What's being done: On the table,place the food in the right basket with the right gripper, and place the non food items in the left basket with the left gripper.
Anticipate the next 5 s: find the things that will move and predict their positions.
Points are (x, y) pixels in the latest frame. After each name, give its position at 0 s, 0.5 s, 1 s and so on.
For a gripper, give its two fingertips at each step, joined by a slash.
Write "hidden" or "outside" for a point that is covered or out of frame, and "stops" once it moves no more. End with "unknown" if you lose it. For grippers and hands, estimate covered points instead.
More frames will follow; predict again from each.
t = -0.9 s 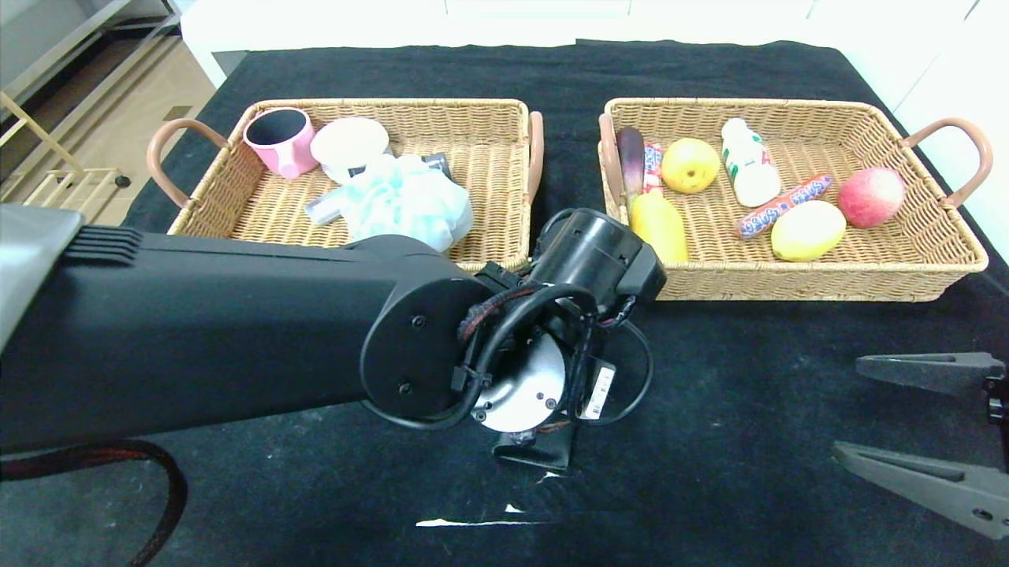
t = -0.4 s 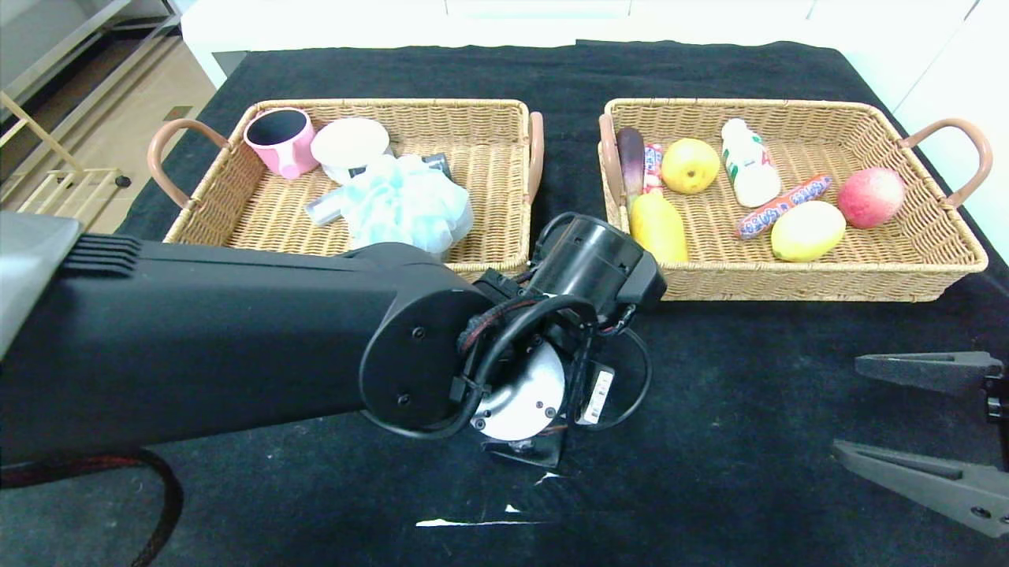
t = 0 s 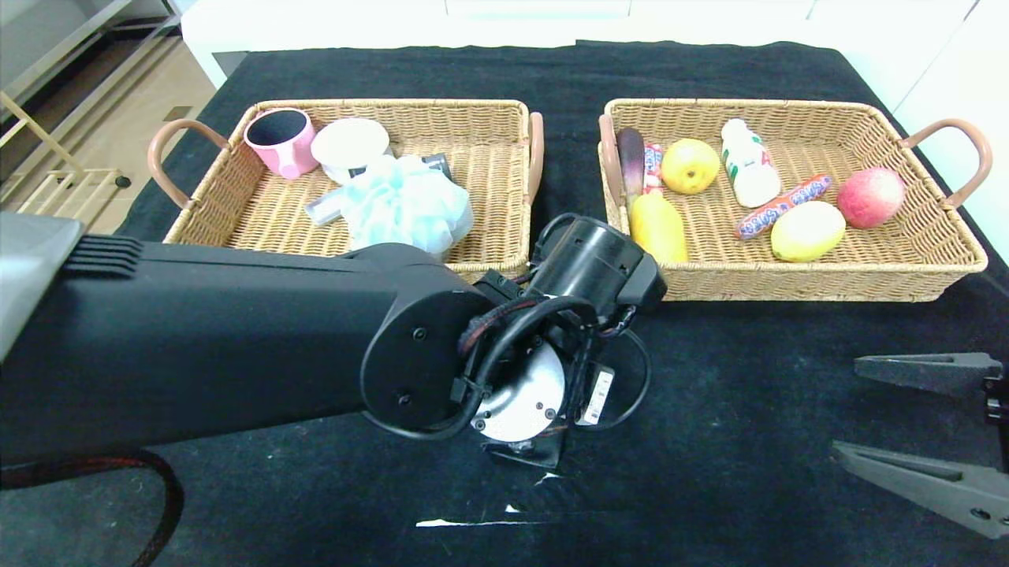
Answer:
black tube: (541, 397) (541, 400) (534, 385) (526, 337) (499, 260) (467, 184) (467, 137) (463, 141) (457, 157) (468, 191) (479, 214)
robot's left gripper: (539, 371)/(575, 386) (539, 375)/(575, 389) (537, 355)/(574, 367) (525, 311)/(566, 320) (505, 246)/(546, 249) (470, 166)/(510, 167) (470, 124)/(507, 127) (464, 125)/(499, 129) (455, 135)/(487, 139) (442, 141)/(496, 147) (432, 142)/(504, 150)

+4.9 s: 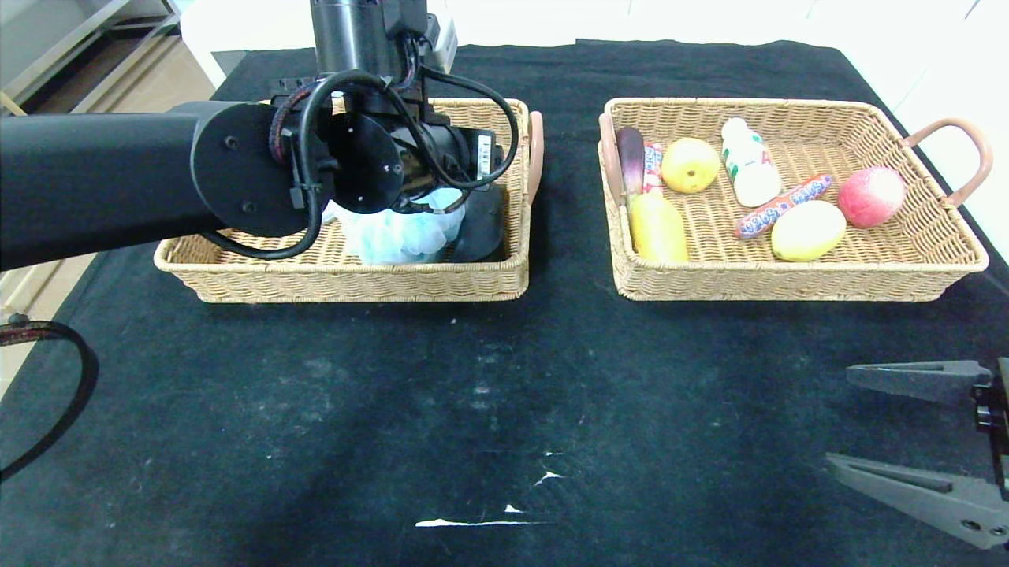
robot's left gripper: (432, 141)/(503, 150) (433, 141)/(514, 152) (415, 158)/(506, 174) (369, 248)/(467, 284) (320, 301)/(417, 358) (190, 283)/(297, 331) outside/(14, 369) outside outside outside outside
robot's right gripper: (840, 470)/(853, 385) (843, 470)/(856, 384) (846, 473)/(858, 385) (845, 477)/(856, 388) (841, 483)/(852, 391) (934, 469)/(944, 367) outside outside outside (702, 480)/outside outside

